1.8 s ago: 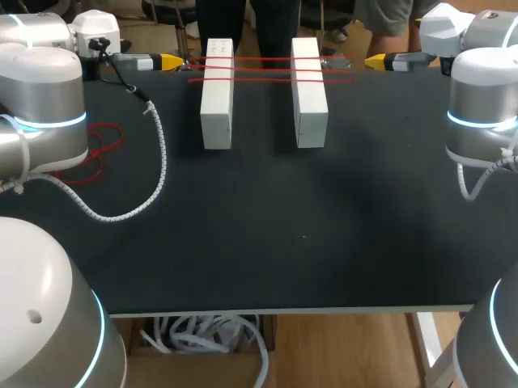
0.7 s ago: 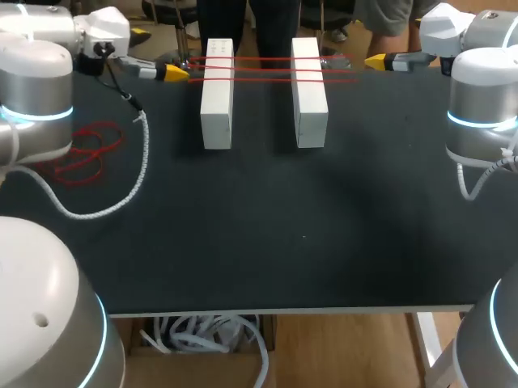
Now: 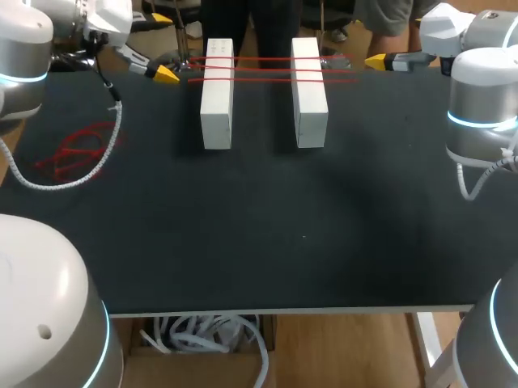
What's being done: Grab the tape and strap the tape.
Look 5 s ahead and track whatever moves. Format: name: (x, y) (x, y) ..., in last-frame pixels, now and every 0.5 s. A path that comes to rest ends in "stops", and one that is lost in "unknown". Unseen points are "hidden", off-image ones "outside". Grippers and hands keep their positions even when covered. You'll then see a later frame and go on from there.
red wire strap: (272, 80) (272, 80) (272, 80) (272, 80) (273, 79) (276, 76) (280, 74) (282, 71) (281, 67) (283, 58) (290, 49)
robot's left gripper: (174, 49) (184, 67) (184, 75) (184, 75) (187, 76) (190, 77) (196, 70) (208, 56) (207, 39) (209, 35) (215, 35)

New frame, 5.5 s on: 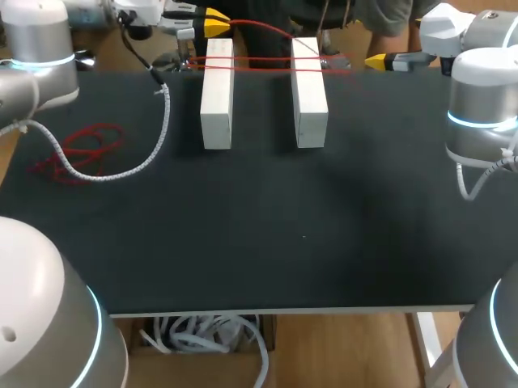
red wire strap: (298, 40) (307, 34) (312, 30) stops
robot's left gripper: (223, 22) (228, 14) stops
robot's right gripper: (392, 42) (392, 42) (392, 42) (392, 42) (398, 47) (402, 67) (399, 74) (397, 73) (400, 71) (414, 76) (397, 78)

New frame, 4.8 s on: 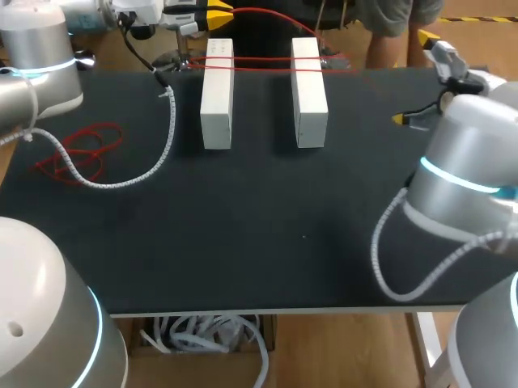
red wire strap: (312, 32) (312, 32) (312, 32) (312, 32) (312, 32) (312, 32) (313, 31) (313, 31) (313, 31) (318, 26) (324, 20)
robot's left gripper: (226, 11) (226, 11) (226, 11) (226, 11) (226, 11) (226, 11) (226, 11) (226, 11) (226, 11) (226, 11) (236, 29)
robot's right gripper: (406, 77) (390, 77) (385, 79) (381, 75) (377, 81) (375, 74) (377, 72) (378, 68) (379, 65) (385, 63) (386, 63)

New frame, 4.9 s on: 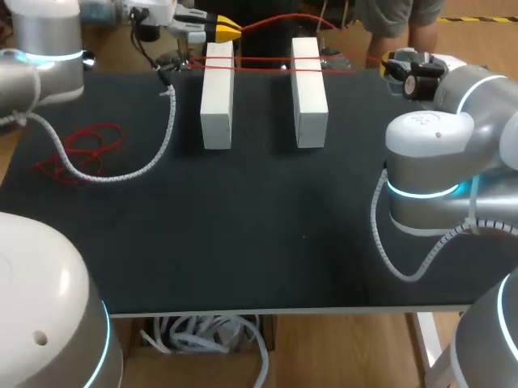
red wire strap: (323, 21) (326, 18) (337, 10) (341, 4) (344, 5) (348, 6) (347, 6) (343, 22) (332, 62) stops
robot's left gripper: (234, 29) (236, 24) (247, 10) (256, 6) stops
robot's right gripper: (386, 63) (386, 62) (386, 62) (386, 62) (384, 48) (386, 57) (383, 57) (389, 54) (387, 53) (389, 49) (392, 43)

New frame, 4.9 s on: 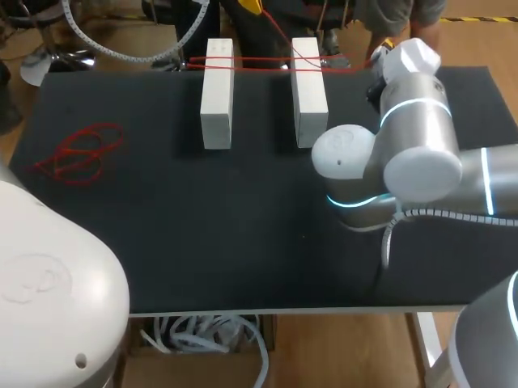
red wire strap: (331, 67) (330, 57) (325, 51) (324, 52) (323, 52) (321, 48) (319, 44) (317, 40) (318, 37) (317, 34) (312, 29)
robot's right gripper: (389, 46) (395, 18) outside outside (360, 3) outside outside outside outside outside outside

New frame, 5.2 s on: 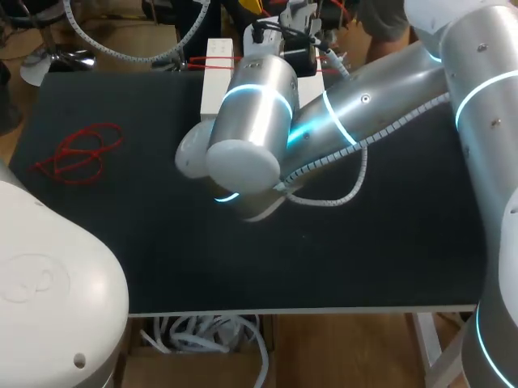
red wire strap: (309, 27) (305, 25) (301, 24) (300, 24) (300, 25) (298, 25) (295, 24) (291, 23) (292, 24) (288, 24) (267, 16)
robot's left gripper: (257, 4) (257, 4) (257, 4) (257, 4) (257, 4) (257, 4) (257, 4) (257, 4) (257, 4) (257, 4) (188, 22)
robot's right gripper: outside outside outside outside (291, 3) (285, 2) (277, 1) (270, 2) (271, 3) (291, 16) (307, 15)

